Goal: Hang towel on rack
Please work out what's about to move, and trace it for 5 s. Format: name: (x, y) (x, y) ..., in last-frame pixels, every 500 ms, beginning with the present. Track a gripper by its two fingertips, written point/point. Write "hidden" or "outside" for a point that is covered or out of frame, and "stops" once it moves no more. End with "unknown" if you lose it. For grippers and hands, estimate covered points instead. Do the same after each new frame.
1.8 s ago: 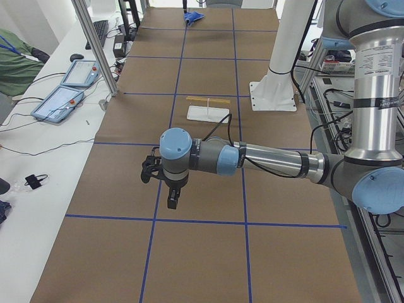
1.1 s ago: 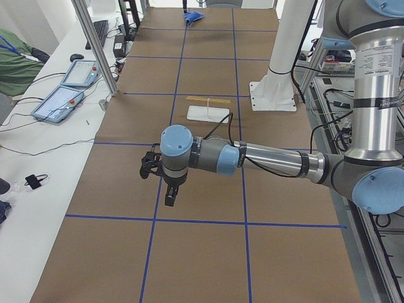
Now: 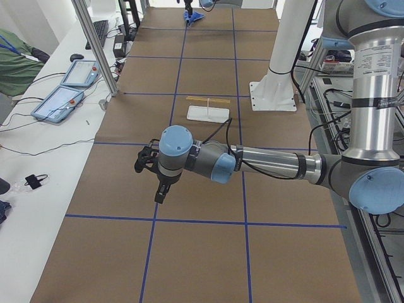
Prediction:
blue towel: (193, 17) (193, 17) (193, 17) (190, 17) (185, 18) (180, 19) (179, 26) (177, 34) (179, 44) (185, 56) (190, 69)
robot's left gripper: (161, 199)/(170, 178) (162, 200)/(171, 179) (162, 201)/(171, 180) (162, 200)/(171, 180) (160, 198)/(169, 177) (152, 192)/(164, 173) (141, 170)/(152, 152) (145, 130)/(151, 113) (164, 101)/(163, 85) (176, 88)/(169, 75) (183, 76)/(172, 66)
robot's right gripper: (190, 18)/(186, 10) (193, 21)/(186, 14) (192, 23)/(187, 19) (189, 20)/(189, 20) (183, 13)/(183, 13) (175, 6)/(175, 5) (171, 7)/(171, 7) (173, 18)/(173, 18) (180, 33)/(180, 33) (186, 48)/(186, 47) (190, 53)/(190, 53)

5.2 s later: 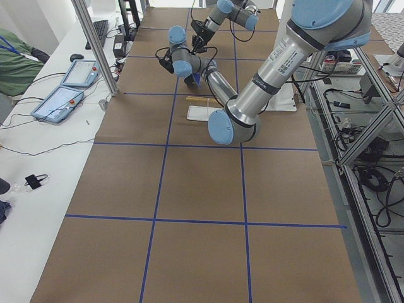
blue towel: (193, 74) (193, 76) (193, 77) (194, 79) (194, 80) (196, 83) (200, 90) (201, 97) (200, 103) stops
robot's left gripper: (184, 73)/(173, 63) (191, 71)/(180, 61) (193, 68)/(186, 62) (190, 64)/(189, 64) (190, 64)/(190, 63) (199, 69)/(199, 69) (207, 77)/(206, 76) (204, 86)/(204, 85) (199, 99)/(199, 98) (197, 111)/(197, 110) (189, 121)/(193, 109)
robot's right gripper: (192, 56)/(192, 56) (193, 59)/(193, 59) (193, 59)/(193, 59) (195, 60)/(194, 59) (200, 56)/(196, 49) (192, 52)/(188, 44) (182, 49)/(178, 41) (176, 45)/(171, 36) (174, 39)/(169, 31) (174, 37)/(169, 28) (174, 36)/(169, 27)

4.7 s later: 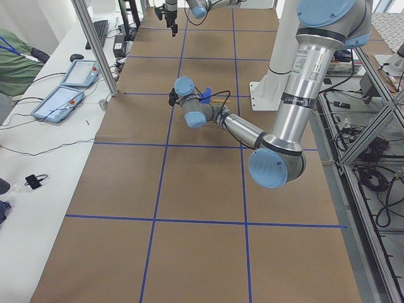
robot's left gripper: (195, 114)/(197, 110) (185, 124)/(189, 109) (166, 139)/(172, 124) (153, 175)/(161, 158) (161, 209)/(166, 189) (168, 216)/(170, 193) (171, 215)/(172, 192) (174, 217)/(176, 194) (172, 212)/(176, 190) stops
robot's right gripper: (174, 37)/(169, 28) (173, 34)/(169, 25) (175, 24)/(173, 16) (185, 15)/(184, 7) (190, 9)/(190, 1) (193, 6)/outside stops

